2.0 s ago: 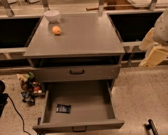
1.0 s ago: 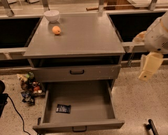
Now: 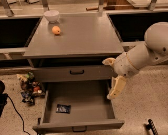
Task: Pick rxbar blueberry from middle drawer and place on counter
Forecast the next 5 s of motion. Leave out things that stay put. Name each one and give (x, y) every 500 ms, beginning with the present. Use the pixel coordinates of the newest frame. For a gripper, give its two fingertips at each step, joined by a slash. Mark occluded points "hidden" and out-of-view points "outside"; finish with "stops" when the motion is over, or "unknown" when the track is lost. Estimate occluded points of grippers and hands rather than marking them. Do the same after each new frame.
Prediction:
robot gripper with yellow fingers: (103, 62)/(108, 98) (100, 65)/(105, 100) (96, 71)/(100, 104) (94, 75)/(96, 106) (93, 77)/(95, 107) (89, 81)/(89, 110) (82, 86)/(81, 114) (81, 87)/(80, 114) (77, 89)/(76, 115) (74, 90)/(72, 116) (72, 92)/(68, 116)

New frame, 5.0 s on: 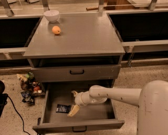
dark blue RXBAR blueberry bar: (64, 109) (64, 109) (64, 109) (64, 109) (64, 109) (64, 109) (64, 108) (67, 107) (68, 105) (68, 104) (69, 103)
robot gripper with yellow fingers: (72, 92)/(68, 116) (71, 93)/(67, 117) (69, 94)/(65, 118) (66, 96)/(63, 117) (64, 98)/(62, 115) (62, 101)/(60, 114) (61, 103)/(60, 111) (64, 102)/(63, 110) (65, 101)/(64, 109) (64, 100)/(64, 108) (65, 98)/(65, 108)

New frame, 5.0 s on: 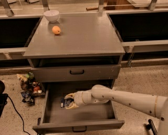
dark blue RXBAR blueberry bar: (69, 103) (70, 102) (71, 99) (73, 95) (75, 87) (79, 77) (82, 66) (86, 58) (91, 50) (95, 42) (99, 34)
robot gripper with yellow fingers: (65, 98)/(65, 108) (65, 98)/(66, 108) (66, 95)/(68, 105) (67, 90)/(70, 101) (70, 82)/(72, 93) (73, 71)/(76, 82) (76, 61)/(79, 72) (80, 52)/(83, 63) (85, 43)/(87, 54) (90, 36)/(91, 45) (95, 28)/(95, 37)

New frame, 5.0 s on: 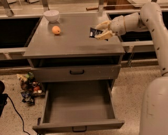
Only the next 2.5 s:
dark blue RXBAR blueberry bar: (99, 34) (102, 32) (102, 31) (102, 32) (101, 36) (99, 40)
robot gripper with yellow fingers: (95, 28)/(95, 37) (99, 25)/(98, 33) (100, 25)/(98, 33) (100, 25)/(98, 33) (99, 24)/(97, 33) (104, 17)/(100, 37)

